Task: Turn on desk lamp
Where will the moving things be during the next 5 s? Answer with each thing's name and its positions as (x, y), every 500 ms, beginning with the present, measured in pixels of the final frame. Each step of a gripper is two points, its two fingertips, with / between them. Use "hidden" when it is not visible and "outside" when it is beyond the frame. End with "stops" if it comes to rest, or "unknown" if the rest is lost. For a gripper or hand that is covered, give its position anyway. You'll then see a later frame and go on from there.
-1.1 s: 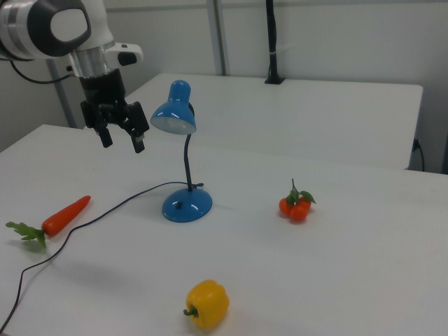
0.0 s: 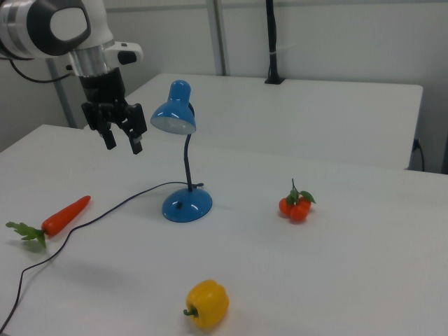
black two-finger gripper: (111, 148)/(137, 153) (122, 154)/(129, 155) (129, 172)/(132, 172) (143, 185)/(146, 185) (159, 195)/(163, 195) (176, 205)/(179, 205) (178, 206)/(180, 205) (178, 206)/(181, 204) (179, 205)/(182, 204) (178, 205)/(181, 204) (168, 204)/(171, 203)

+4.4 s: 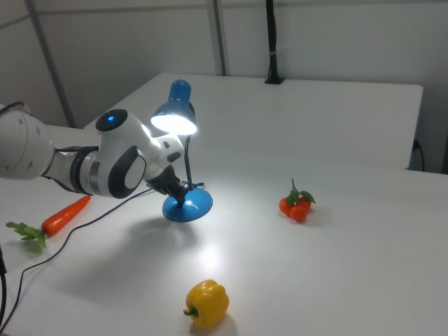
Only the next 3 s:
black two-finger gripper: (179, 205)/(182, 204) (169, 204)/(172, 203) (159, 203)/(162, 202) (145, 189)/(153, 189) (131, 171)/(145, 172) (116, 153)/(137, 155) (115, 142)/(148, 147)

